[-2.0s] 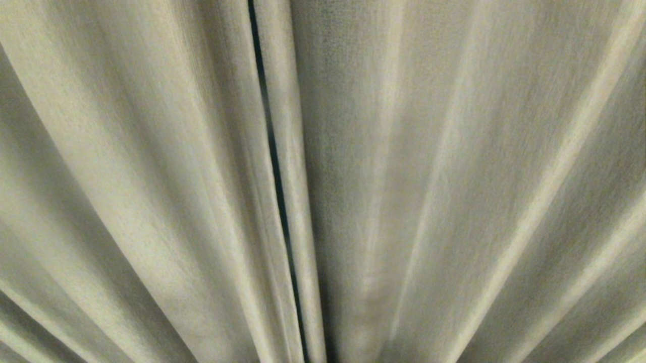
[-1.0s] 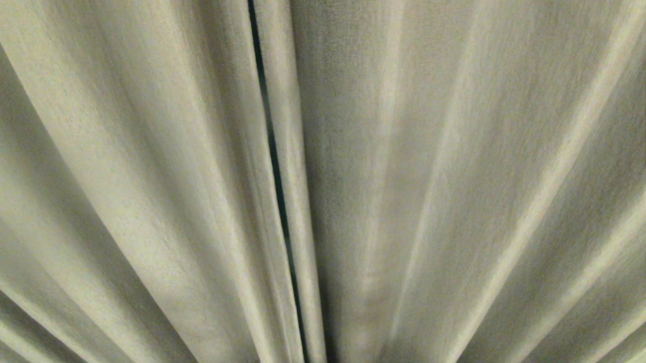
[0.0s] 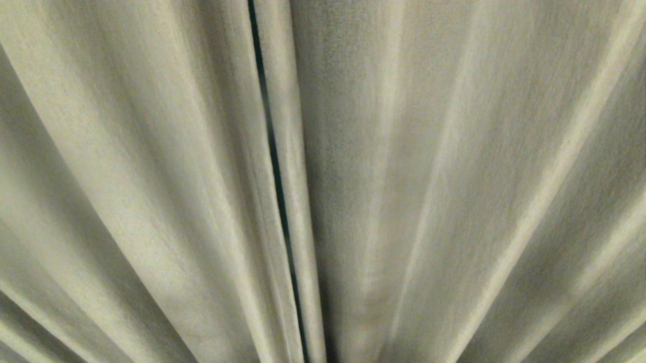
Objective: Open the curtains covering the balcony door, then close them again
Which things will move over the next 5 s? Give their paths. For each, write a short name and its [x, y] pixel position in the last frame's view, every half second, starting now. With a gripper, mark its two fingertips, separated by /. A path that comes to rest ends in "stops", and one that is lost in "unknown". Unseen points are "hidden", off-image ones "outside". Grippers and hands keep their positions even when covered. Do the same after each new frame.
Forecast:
right gripper: outside outside [599, 168]/[627, 126] [576, 147]/[611, 110] [537, 110]/[584, 83] [502, 98]/[555, 74] [487, 90]/[535, 72] [487, 81]/[521, 70] [497, 71]/[511, 66] [503, 69]/[509, 66] [559, 56]/[563, 53]

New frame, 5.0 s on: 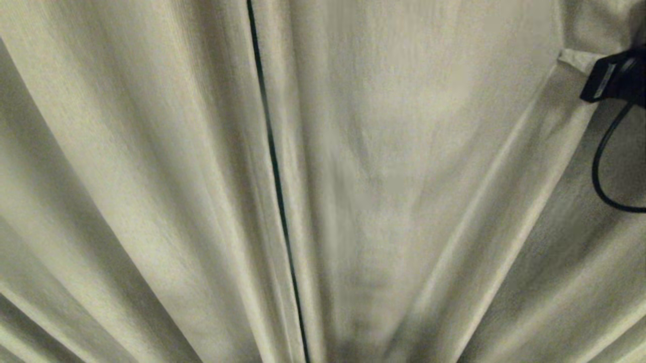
thick beige curtain: [141, 181] [143, 181] [145, 183] [146, 184] [145, 184] [134, 189] [113, 200] [92, 212] [75, 245] [60, 276] [51, 300]
thick beige curtain: [463, 177] [467, 177] [477, 176] [488, 176] [502, 177] [510, 179] [510, 182] [510, 184] [511, 188] [520, 194] [552, 209]

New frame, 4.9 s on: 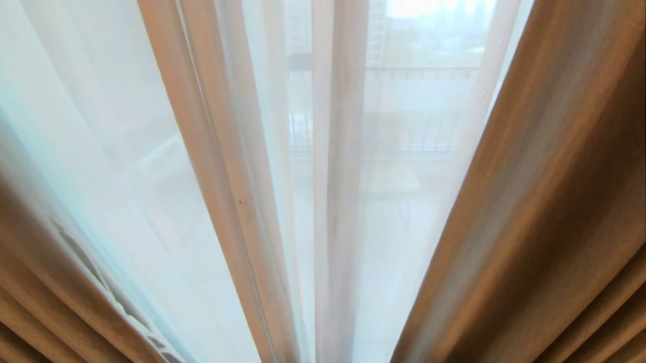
thick beige curtain: [53, 297] [41, 317] [35, 324] [31, 332] [25, 339] [18, 345] [15, 347] [18, 344] stops
thick beige curtain: [548, 205] [576, 237] [582, 257] [593, 288] [607, 318] [620, 336] [624, 343] stops

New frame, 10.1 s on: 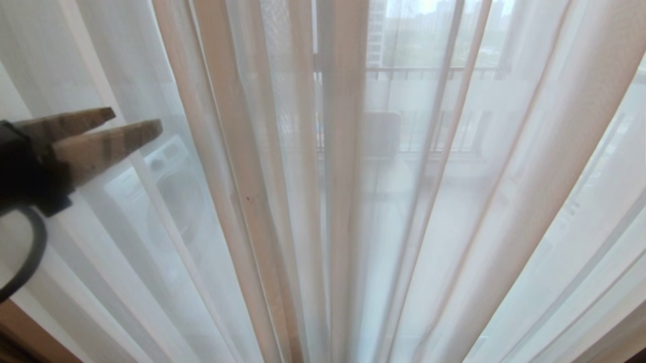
sheer white curtain: [146, 181] [146, 181] [147, 181] [148, 181] [147, 181] [144, 182] [138, 185] [128, 186] [119, 190] [109, 192] [107, 189]
left gripper: [160, 126]/[113, 113] [220, 78]/[171, 71] [252, 68]/[209, 66] [260, 66]/[219, 63] [258, 66]/[224, 62] [243, 63]/[232, 61] [222, 59]/[219, 58] [194, 49]/[191, 48] [165, 38]/[162, 37] [142, 46]/[139, 44] [144, 57]/[128, 53]

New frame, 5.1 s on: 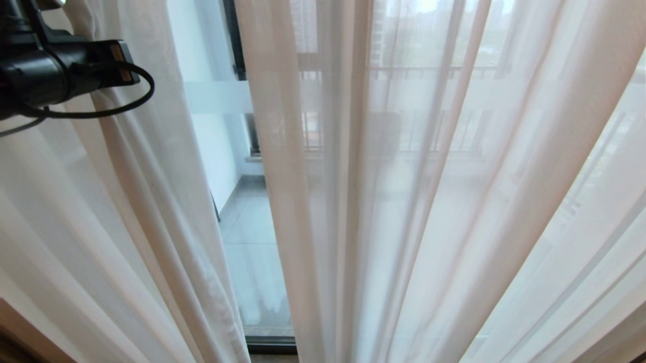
thick beige curtain: [25, 340] [25, 340] [24, 342] [29, 335] [34, 328] [39, 322] [44, 316] [49, 308] [55, 302] stops
sheer white curtain: [107, 188] [108, 188] [108, 189] [110, 191] [110, 193] [108, 193] [106, 193] [105, 195] [102, 197] [97, 198] [93, 198]
sheer white curtain: [454, 176] [453, 176] [451, 176] [477, 179] [505, 186] [531, 193] [555, 202] [575, 217] [588, 243] [591, 261] [591, 262]
left gripper: [147, 58]/[126, 54] [147, 60]/[118, 55] [149, 64]/[119, 59] [144, 63]/[113, 58] [142, 63]/[111, 58] [142, 63]/[111, 58] [141, 64]/[110, 58] [134, 63]/[103, 58] [125, 67]/[94, 62] [112, 71]/[81, 66] [99, 71]/[68, 66]

